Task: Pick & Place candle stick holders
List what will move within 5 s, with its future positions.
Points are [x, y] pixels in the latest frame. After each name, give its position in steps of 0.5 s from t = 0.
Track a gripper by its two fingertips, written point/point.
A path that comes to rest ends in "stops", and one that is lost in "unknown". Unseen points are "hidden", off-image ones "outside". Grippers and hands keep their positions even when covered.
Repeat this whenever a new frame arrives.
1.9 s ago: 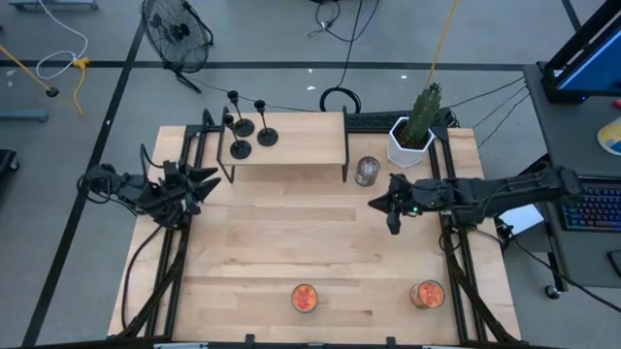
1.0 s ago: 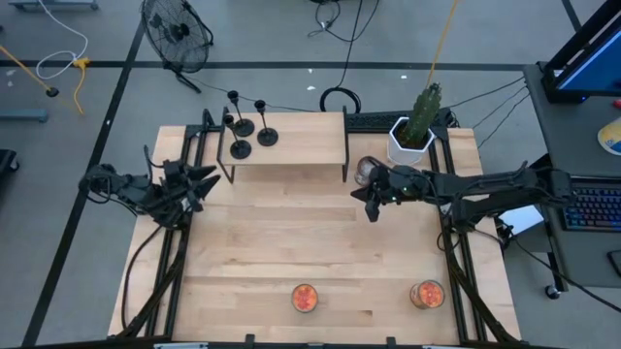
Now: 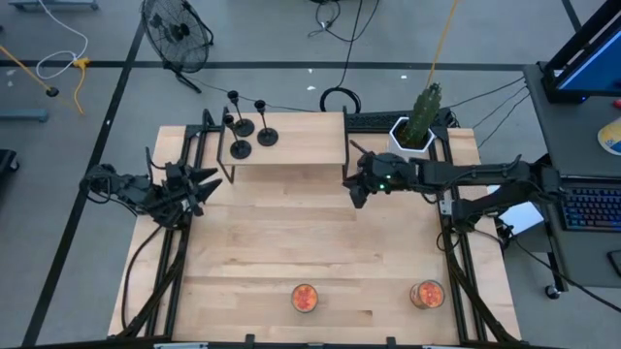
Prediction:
silver glass candle jar: hidden hidden [367, 172] [367, 172] [367, 172] [366, 172] [363, 173] [366, 181] [364, 185] [352, 180] [343, 157]
robot's left gripper: [219, 170]/[223, 180] [221, 175]/[224, 186] [222, 176]/[224, 188] [222, 177]/[224, 188] [222, 177]/[224, 189] [222, 177]/[224, 189] [222, 177]/[224, 189] [222, 178]/[224, 190] stops
robot's right gripper: [342, 182]/[345, 179] [359, 175]/[364, 172] [367, 168]/[372, 168] [374, 170]/[379, 171] [373, 171]/[378, 172] [373, 170]/[378, 172] [374, 170]/[374, 170] [382, 175]/[382, 175] [379, 190]/[379, 190] [368, 175]/[368, 175] [351, 146]/[351, 146]

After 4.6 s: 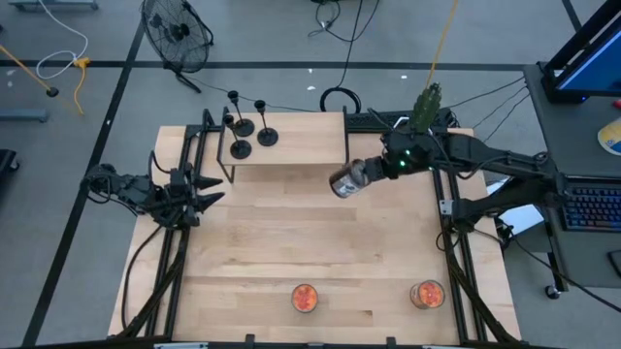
silver glass candle jar: [349, 179] [342, 152] [335, 124] [332, 115] stops
robot's right gripper: [364, 170]/[364, 170] [350, 138]/[350, 138] [347, 115]/[347, 115] [339, 110]/[339, 110] [343, 103]/[343, 103] [342, 105]/[342, 105] [343, 106]/[343, 105] [340, 103]/[342, 101] [335, 105]/[338, 103] [334, 137]/[337, 135] [354, 161]/[354, 160]

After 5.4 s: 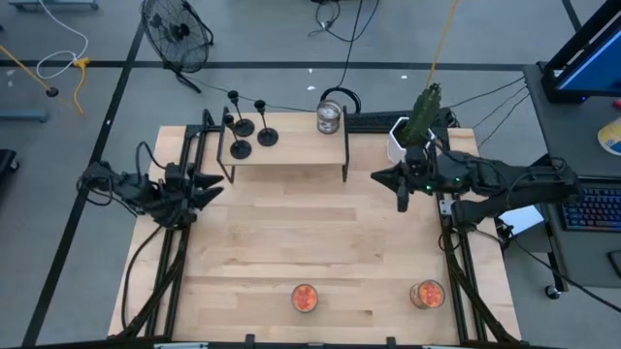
orange candle in glass jar: [305, 298] [305, 298] [305, 298] [305, 298] [305, 298] [305, 298] [305, 298] [305, 298] [306, 298] [309, 299] [312, 287]
robot's left gripper: [224, 178]/[224, 188] [253, 199]/[255, 211] [272, 229]/[276, 241] [285, 266]/[292, 277] [287, 288]/[297, 296] [289, 290]/[299, 298] [292, 285]/[301, 294] [293, 288]/[303, 296] [296, 288]/[303, 294] [298, 288]/[299, 289] [296, 287]/[296, 287]
robot's right gripper: [371, 175]/[371, 174] [389, 182]/[389, 182] [400, 184]/[400, 184] [405, 188]/[405, 188] stops

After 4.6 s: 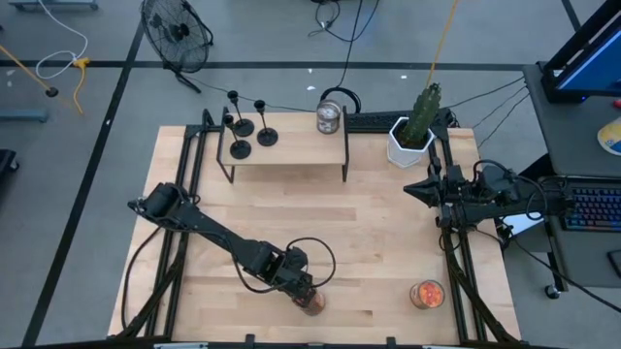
orange candle in glass jar: [310, 300] [313, 284] [316, 269] [320, 233] [314, 192] [319, 161] [315, 141] [311, 139] [310, 140] [312, 139] [305, 128]
robot's left gripper: [297, 287]/[298, 288] [296, 287]/[296, 288] [301, 267]/[301, 267] [305, 227]/[305, 227] [295, 181]/[295, 181] [308, 148]/[309, 148] [300, 121]/[300, 121] [298, 132]/[298, 132] [299, 129]/[299, 129] [303, 128]/[303, 128] [296, 119]/[296, 119]

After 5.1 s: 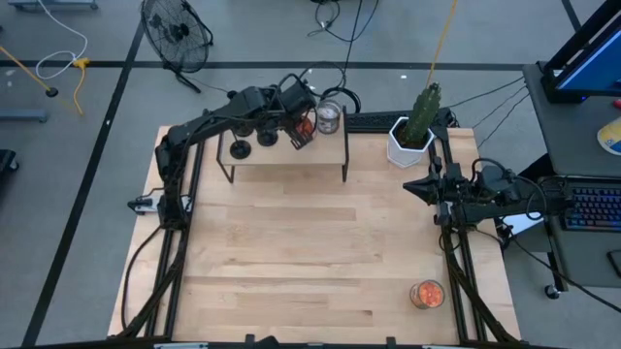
robot's left gripper: [295, 117]/[295, 117] [293, 116]/[293, 116] [294, 111]/[294, 111] [292, 111]/[292, 111] [294, 109]/[294, 109] [294, 100]/[297, 103] [302, 143]/[302, 144] [298, 147]/[299, 148] [298, 140]/[298, 140] [301, 133]/[301, 134] [303, 128]/[303, 129]

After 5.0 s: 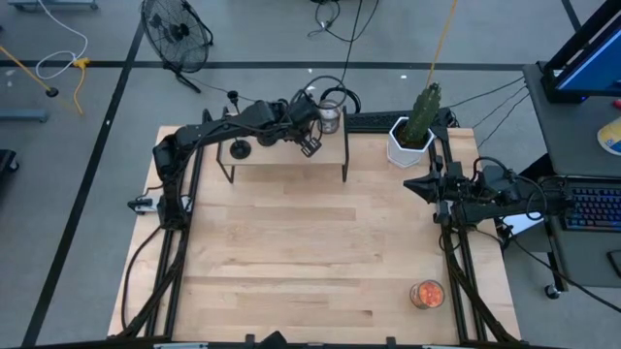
robot's left gripper: [303, 128]/[303, 129] [308, 139]/[309, 139] [313, 171]/[313, 172] [321, 205]/[321, 205] [291, 207]/[292, 208] [261, 208]/[261, 209] [246, 208]/[246, 210] [237, 203]/[237, 205] stops
robot's right gripper: [404, 183]/[404, 182] [404, 183]/[404, 183] [404, 189]/[404, 189] [398, 204]/[398, 204] [391, 217]/[391, 217] [405, 232]/[405, 231] [424, 250]/[424, 250] [434, 270]/[435, 266] [434, 282]/[440, 274] stops

